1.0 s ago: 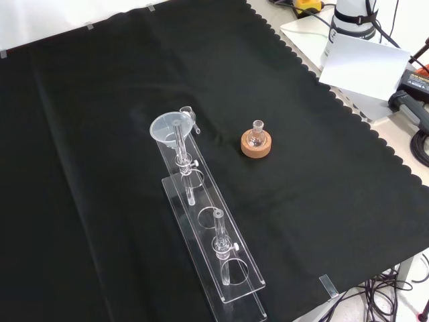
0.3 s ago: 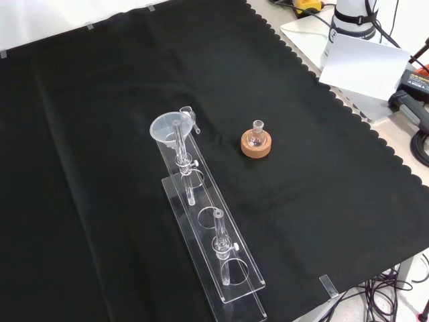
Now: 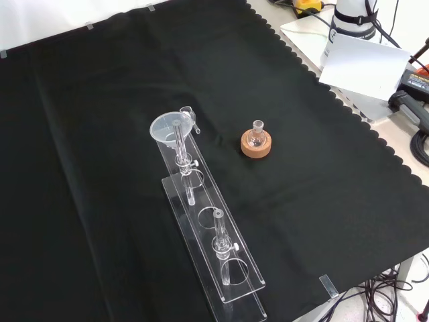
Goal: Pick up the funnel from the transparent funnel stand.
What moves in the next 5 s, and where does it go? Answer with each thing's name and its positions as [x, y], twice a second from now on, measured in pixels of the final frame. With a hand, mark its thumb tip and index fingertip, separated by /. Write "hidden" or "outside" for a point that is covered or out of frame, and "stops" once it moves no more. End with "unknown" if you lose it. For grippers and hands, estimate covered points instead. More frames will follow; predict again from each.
five-fingered robot hand: outside outside [242, 26]/[166, 9] [237, 56]/[161, 49] [225, 81]/[149, 78] [214, 100]/[138, 101] [213, 116]/[138, 122] [212, 129]/[138, 140] [206, 132]/[140, 145] [200, 135]/[141, 149] [200, 133]/[148, 145]

